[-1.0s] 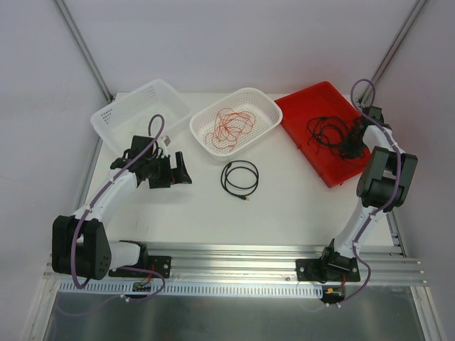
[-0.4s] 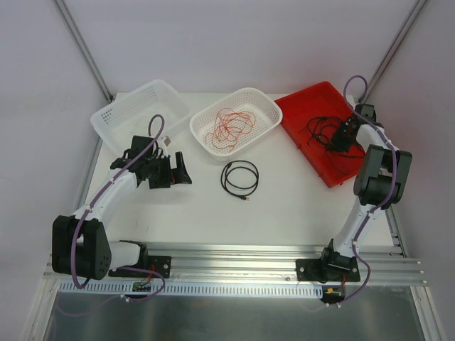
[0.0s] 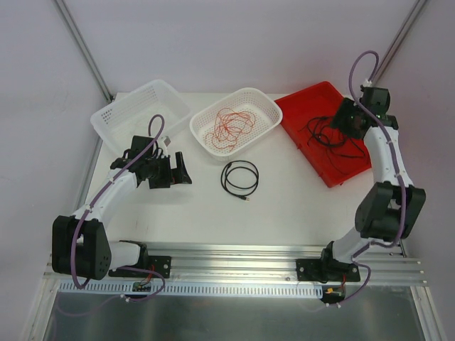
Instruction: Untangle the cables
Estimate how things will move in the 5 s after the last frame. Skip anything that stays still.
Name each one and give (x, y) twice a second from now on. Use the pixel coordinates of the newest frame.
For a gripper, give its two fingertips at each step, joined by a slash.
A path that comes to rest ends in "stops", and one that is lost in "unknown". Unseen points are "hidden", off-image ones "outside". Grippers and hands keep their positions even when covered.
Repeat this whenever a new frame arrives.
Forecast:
coiled black cable with gold plug: (240, 180) (240, 180) (240, 180) (240, 180) (248, 187) (280, 169) (308, 148) (327, 133) stops
robot's left gripper: (170, 185)/(191, 181) (162, 176)/(184, 173) (142, 179)/(168, 176) (135, 179)/(161, 174) (134, 179)/(161, 174) (134, 179)/(161, 174) (134, 179)/(160, 174) (135, 179)/(161, 174) (134, 178)/(160, 173) (125, 182)/(151, 177) (107, 199)/(134, 193)
robot's right gripper: (329, 126)/(342, 132) (269, 167)/(290, 166) (238, 193)/(255, 183) (222, 201)/(234, 189) (225, 214)/(225, 214) (255, 188)/(255, 188) (320, 127)/(320, 127) (318, 121)/(336, 122) (338, 104)/(367, 109) (383, 164)/(423, 175) (359, 213)/(393, 218)

